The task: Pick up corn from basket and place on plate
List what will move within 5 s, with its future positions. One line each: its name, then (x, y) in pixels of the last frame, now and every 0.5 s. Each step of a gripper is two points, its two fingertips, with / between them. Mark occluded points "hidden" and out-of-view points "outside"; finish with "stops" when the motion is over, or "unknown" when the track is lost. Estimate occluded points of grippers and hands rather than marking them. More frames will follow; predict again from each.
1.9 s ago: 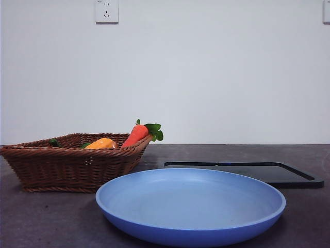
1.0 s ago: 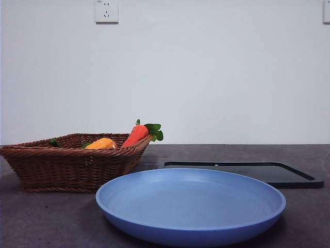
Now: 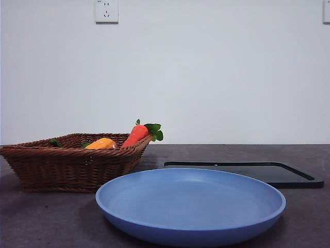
blue plate: (191, 206) (191, 206) (191, 206) (189, 206) (214, 149) (232, 69) (241, 22) (237, 46) (203, 91) (181, 112) (181, 114)
orange-yellow corn cob: (99, 148) (99, 148) (99, 148) (99, 148) (99, 148) (99, 148) (99, 148) (97, 117) (138, 76) (172, 89) (165, 100)
left gripper: outside outside outside outside (18, 79)/(54, 60) (52, 119)/(85, 110) (82, 152)/(109, 151) (83, 120)/(107, 120) (122, 78)/(154, 76) (155, 95)/(191, 96) (147, 102)/(193, 105)
right gripper: outside outside (251, 152)/(277, 167) (249, 190)/(260, 196) (272, 132)/(279, 138) (292, 60)/(298, 67) (304, 20)/(310, 27) (298, 38)/(304, 45) (260, 86)/(266, 91) (238, 107)/(244, 111) (239, 107)/(245, 111)

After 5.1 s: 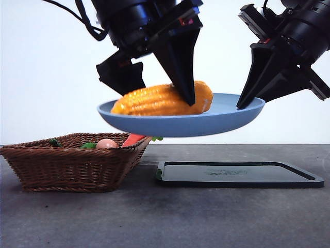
blue plate: (181, 114) (199, 104) (223, 126) (224, 163) stops
orange-yellow corn cob: (163, 101) (212, 91) (230, 119) (231, 158) stops
left gripper: (144, 102)/(192, 105) (159, 32)/(196, 6) outside outside outside outside outside outside outside (99, 8)/(96, 8) (88, 33)/(86, 34)
right gripper: (239, 107)/(245, 111) (260, 100)/(266, 105) (271, 126)/(275, 130) (269, 160)/(274, 165) (260, 153)/(278, 171) (273, 97)/(293, 111) outside outside (288, 8)/(291, 10) (290, 41)/(292, 44) (299, 62)/(301, 66)

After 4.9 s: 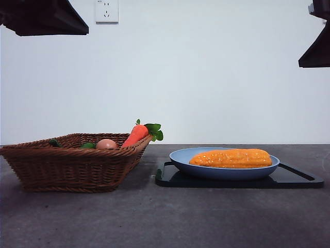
left gripper: (88, 33)/(86, 34) (88, 32)/(85, 33) (81, 17)/(79, 19) outside outside outside outside outside outside outside outside

